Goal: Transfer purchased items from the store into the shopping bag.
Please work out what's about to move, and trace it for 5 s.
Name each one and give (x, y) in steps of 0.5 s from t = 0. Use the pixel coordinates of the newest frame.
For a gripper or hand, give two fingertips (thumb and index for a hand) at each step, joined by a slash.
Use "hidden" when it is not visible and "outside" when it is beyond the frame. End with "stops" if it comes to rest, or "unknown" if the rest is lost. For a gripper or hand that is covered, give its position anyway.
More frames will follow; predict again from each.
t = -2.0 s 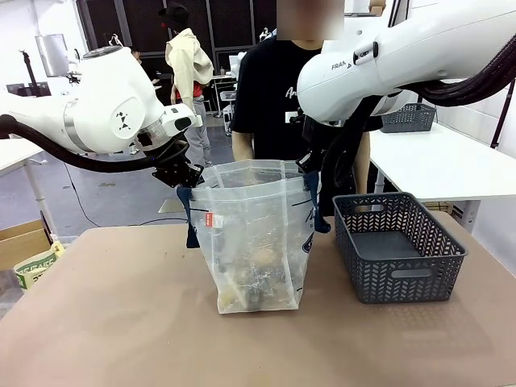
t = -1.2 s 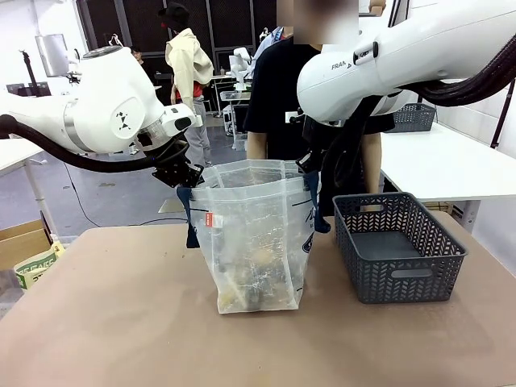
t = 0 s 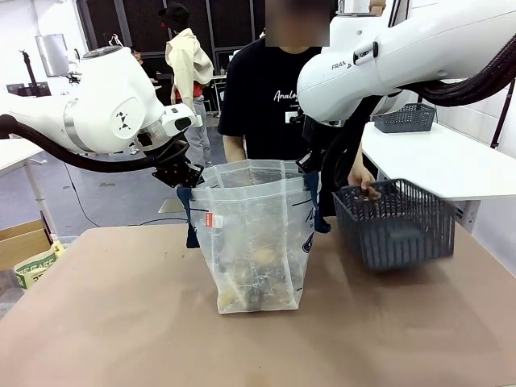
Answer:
translucent shopping bag with blue handles: (253, 235) (256, 236) (259, 237) (261, 238) (263, 239) (262, 241) stops
dark gray perforated plastic basket: (393, 224) (407, 187) (420, 149) (444, 146) (465, 150) stops
hand on the left: outside outside (393, 141)/(407, 153) (419, 141)/(433, 153) (445, 141)/(460, 153) outside outside outside outside outside outside
hand on the right: (364, 189)/(377, 197) (372, 165)/(382, 172) (381, 140)/(388, 148) (404, 135)/(410, 142) (425, 135)/(431, 142) outside outside outside outside outside outside
robot's left gripper: (194, 197)/(193, 197) (203, 193)/(202, 193) (227, 187)/(227, 187) (230, 188)/(230, 188) (224, 191)/(223, 191) (225, 192)/(225, 192) (240, 189)/(239, 189) (246, 190)/(246, 190) (247, 191)/(247, 191) (248, 190)/(247, 190) (251, 191)/(248, 192)
robot's right gripper: (314, 190)/(314, 190) (310, 189)/(310, 190) (294, 190)/(294, 191) (294, 195)/(294, 195) (300, 200)/(299, 200) (297, 199)/(297, 199) (283, 199)/(282, 199) (274, 198)/(274, 198) (274, 198)/(273, 198) (271, 199)/(271, 199) (270, 197)/(269, 197)

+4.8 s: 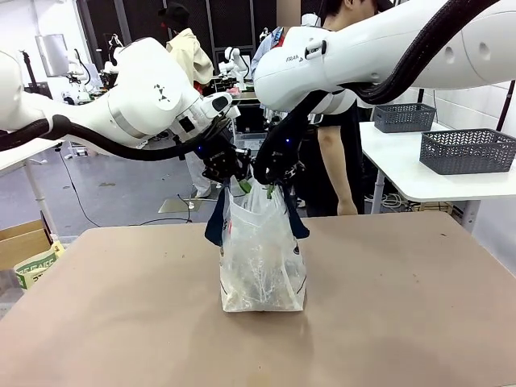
dark gray perforated plastic basket: (405, 118) (405, 118) (405, 118) (417, 125) (430, 132) (435, 135) stops
hand on the right: outside outside (392, 110)/(394, 118) (404, 120)/(407, 122) (416, 130)/(419, 126) (415, 126)/(417, 120) outside outside outside outside outside
robot's left gripper: (249, 192)/(248, 192) (262, 186)/(251, 191) (261, 181)/(236, 194) (264, 180)/(235, 196) (276, 188)/(248, 204) (281, 184)/(253, 200) (282, 183)/(254, 199) (289, 199)/(260, 213) (280, 206)/(259, 213) (273, 210)/(265, 212) (263, 209)/(262, 209)

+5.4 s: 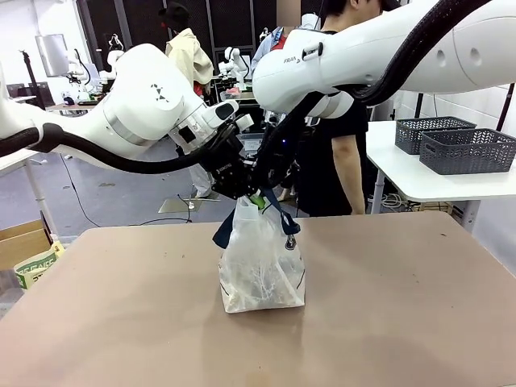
translucent shopping bag with blue handles: (260, 246) (260, 245) (260, 244) (260, 244) (260, 244) (260, 244) (259, 241) (250, 228) (211, 209) (154, 197) (129, 199)
robot's left gripper: (262, 208)/(261, 208) (263, 208)/(262, 209) (263, 208)/(262, 209) (263, 209)/(262, 209) (263, 209)/(262, 209) (263, 209)/(262, 209) (262, 207)/(261, 207) (244, 184)/(243, 184) (206, 160)/(206, 160) (146, 150)/(146, 150) (113, 158)/(112, 157)
robot's right gripper: (265, 196)/(261, 196) (284, 184)/(262, 177) (310, 161)/(279, 147) (324, 146)/(303, 138) (335, 143)/(323, 145) (338, 151)/(326, 154) stops

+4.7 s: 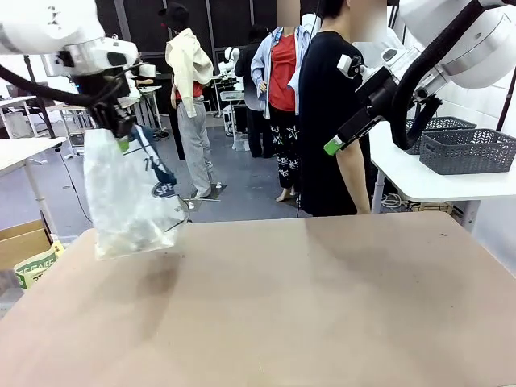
translucent shopping bag with blue handles: (131, 193) (127, 203) (126, 205) (110, 209) (90, 214) (89, 229) (89, 235) (90, 234) (90, 233) stops
robot's left gripper: (125, 150)/(124, 150) (118, 159)/(118, 158) (119, 163)/(119, 163) (101, 164)/(100, 164) (82, 173)/(81, 173) (76, 197)/(76, 196) (75, 206)/(75, 205) (75, 205)/(75, 205) (78, 206)/(71, 199) (79, 195)/(64, 180) (86, 173)/(68, 157)

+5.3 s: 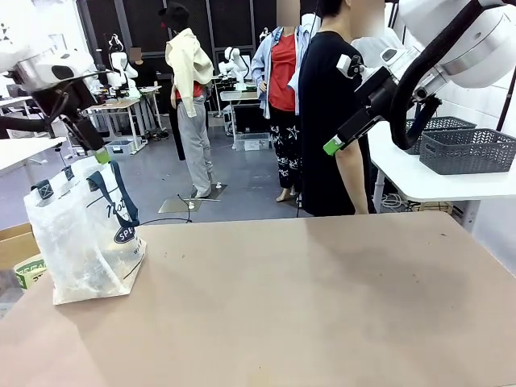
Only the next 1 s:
robot's left gripper: (107, 161)/(93, 149) (137, 154)/(132, 146) (146, 148)/(148, 144)

